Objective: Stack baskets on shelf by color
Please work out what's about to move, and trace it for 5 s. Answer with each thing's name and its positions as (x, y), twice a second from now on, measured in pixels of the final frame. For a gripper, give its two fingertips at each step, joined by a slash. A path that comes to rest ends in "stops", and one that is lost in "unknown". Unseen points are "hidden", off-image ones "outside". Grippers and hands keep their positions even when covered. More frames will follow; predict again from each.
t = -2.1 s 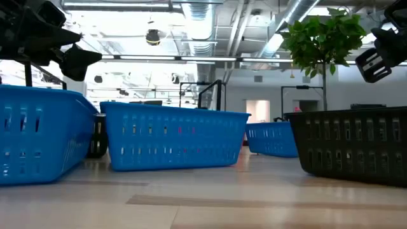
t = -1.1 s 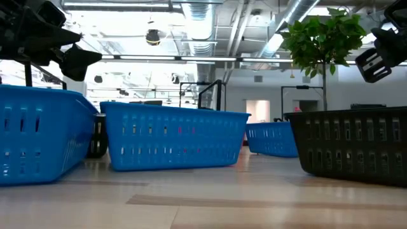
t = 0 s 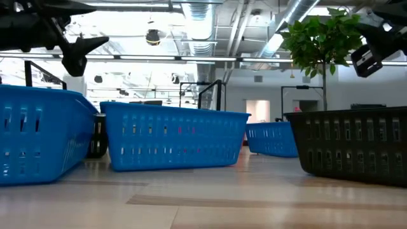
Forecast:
small red basket: hidden hidden hidden hidden hidden hidden hidden hidden hidden (30, 66) (122, 33)
blue plastic basket: (31, 134) (31, 134) (31, 134) (31, 134) (31, 134) (31, 134) (31, 134) (32, 134) (37, 134) stops
blue plastic basket: (174, 137) (174, 137) (174, 137) (174, 137) (174, 137) (174, 137) (174, 137) (176, 137) (182, 137) stops
robot's left gripper: (110, 39)/(99, 13) (107, 0)/outside (79, 17)/outside outside outside outside outside outside outside outside (108, 31)/(108, 30)
robot's right gripper: (373, 10)/(355, 27) (374, 9)/(356, 25) (374, 10)/(356, 26) (374, 13)/(357, 29) (374, 19)/(357, 35) (374, 22)/(357, 38) stops

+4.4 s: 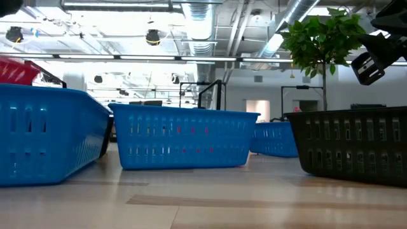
small red basket: (8, 75) (118, 27) (135, 57) (125, 78) (154, 93) (183, 107) (186, 115) stops
robot's left gripper: outside (99, 27)/(99, 27) (116, 54)/(116, 54) (94, 78)/(94, 78) (142, 84)/(142, 84) (164, 106)/(165, 106) (165, 111)/(167, 110) (164, 109)/(174, 106) (157, 83)/(167, 79) (167, 111)/(178, 109) (171, 129)/(182, 128)

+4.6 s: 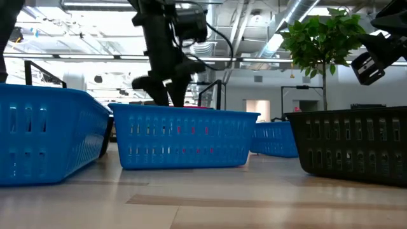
small red basket: (213, 137) (214, 137) (215, 137) (216, 137) (216, 137) (228, 136) (228, 55) (191, 48) (181, 83) (187, 101) (188, 101)
blue plastic basket: (285, 139) (286, 139) (287, 139) (287, 139) (287, 139) (301, 139) stops
robot's left gripper: (169, 118)/(180, 117) (174, 129)/(185, 128) (178, 124)/(190, 120) (182, 128)/(195, 125) (188, 132)/(190, 131) (198, 127)/(198, 127) (204, 57)/(204, 57) (174, 48)/(175, 47) (164, 78)/(164, 78) (171, 96)/(171, 96) (170, 97)/(172, 96)

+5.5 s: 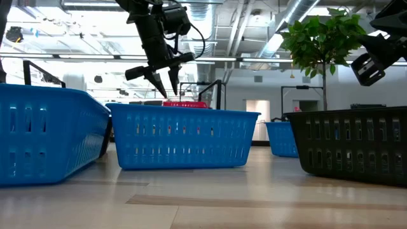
robot's left gripper: (167, 97)/(175, 95) (174, 96)/(178, 95) (173, 110)/(173, 110) (165, 110)/(165, 110) (141, 58)/(141, 58) (53, 7)/outside outside outside outside outside outside

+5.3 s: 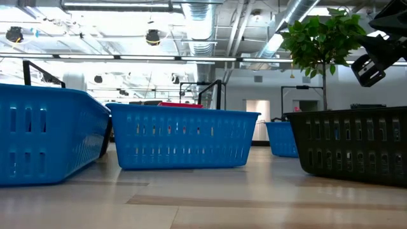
small red basket: hidden (139, 3) (175, 21) (176, 63) (175, 78) (177, 85) (177, 91) (176, 93) (177, 92) (178, 92) (178, 96)
robot's left gripper: outside (114, 4)/(114, 4) (167, 27)/(167, 27) (165, 65)/(165, 65) (166, 88)/(166, 88) (170, 88)/(170, 88) (167, 90)/(167, 90) (167, 91)/(167, 91) (167, 91)/(167, 91) (168, 91)/(168, 91) (165, 96)/(165, 96)

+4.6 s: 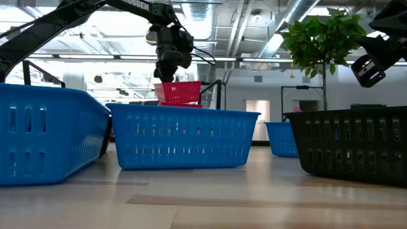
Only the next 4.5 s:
small red basket: (178, 92) (177, 97) (177, 103) (176, 102) (175, 99) (174, 98) (174, 101) (174, 102) (174, 107) (174, 107)
robot's left gripper: (168, 91)/(168, 91) (165, 96)/(165, 96) (168, 100)/(169, 99) (169, 89)/(171, 88) (179, 85)/(179, 85) (172, 97)/(172, 97) (180, 81)/(180, 81) (172, 91)/(172, 91) (165, 100)/(165, 100) (162, 94)/(162, 94)

